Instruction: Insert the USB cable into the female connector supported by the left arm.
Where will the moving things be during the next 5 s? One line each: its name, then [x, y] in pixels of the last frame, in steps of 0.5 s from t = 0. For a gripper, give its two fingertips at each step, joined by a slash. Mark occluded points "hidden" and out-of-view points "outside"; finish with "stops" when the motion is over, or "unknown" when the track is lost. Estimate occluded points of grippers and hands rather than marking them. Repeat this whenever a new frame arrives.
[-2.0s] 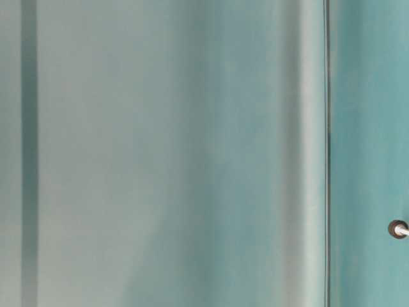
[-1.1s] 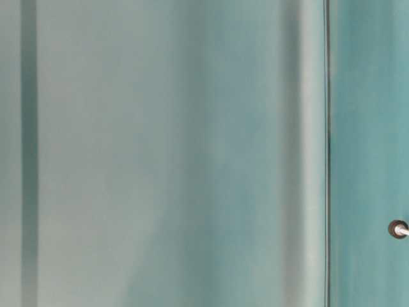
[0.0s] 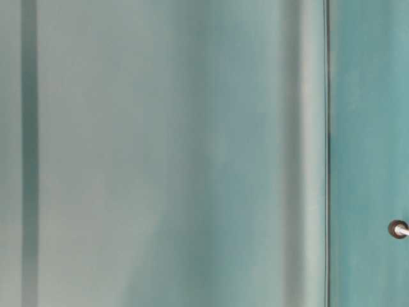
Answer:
USB cable plug: hidden hidden hidden hidden hidden hidden hidden [405, 74] [405, 95] [407, 130] hidden
right gripper: outside outside outside outside outside outside outside [400, 65]/[408, 59] [402, 86]/[408, 79] [405, 121]/[408, 115] outside

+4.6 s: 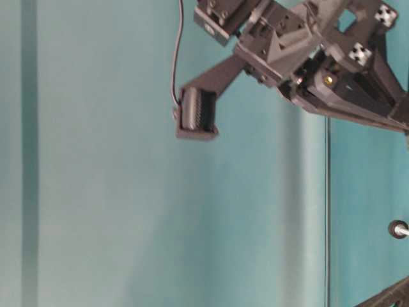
left gripper: [408, 279]/[408, 288] [408, 276]/[408, 284] [408, 272]/[408, 280] [408, 272]/[408, 280] [408, 272]/[408, 280] [408, 271]/[408, 279] [408, 271]/[408, 279] [408, 269]/[408, 278] [408, 265]/[408, 274] [408, 261]/[408, 270] [408, 261]/[408, 270]

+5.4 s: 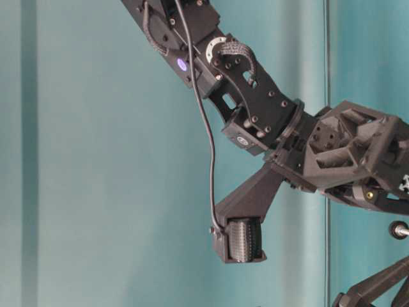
white cable with black round end: [399, 230] [399, 229] [399, 229] [399, 226] [399, 220] [399, 214] stops

